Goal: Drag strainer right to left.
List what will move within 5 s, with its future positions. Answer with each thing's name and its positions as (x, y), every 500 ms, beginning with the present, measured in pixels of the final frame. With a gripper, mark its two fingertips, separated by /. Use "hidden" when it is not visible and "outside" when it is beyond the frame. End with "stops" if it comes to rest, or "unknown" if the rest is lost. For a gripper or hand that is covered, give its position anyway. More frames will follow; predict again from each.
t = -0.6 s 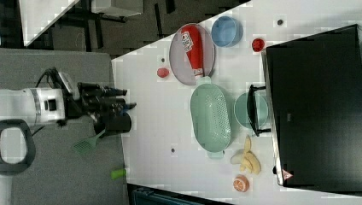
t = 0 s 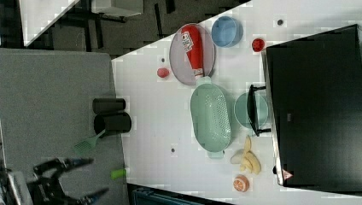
green oval strainer: (211, 118) (211, 118) (211, 118) (211, 118) (207, 120) (200, 123) (193, 126) (183, 127) (174, 126) (166, 125) (158, 123)
robot gripper: (93, 161)/(109, 189) (156, 137)/(167, 161) (195, 115)/(204, 138) (202, 104)/(207, 126) (201, 107)/(204, 129) (194, 111)/(197, 132) (187, 114)/(189, 135) (177, 113)/(179, 133) (168, 112)/(170, 131) (161, 112)/(162, 130) (153, 111)/(154, 129)

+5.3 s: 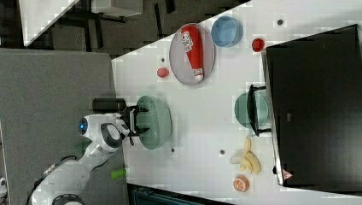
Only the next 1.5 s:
robot gripper: (149, 111)/(150, 129) (133, 114)/(136, 133) (118, 117)/(122, 137) (104, 120)/(109, 140)

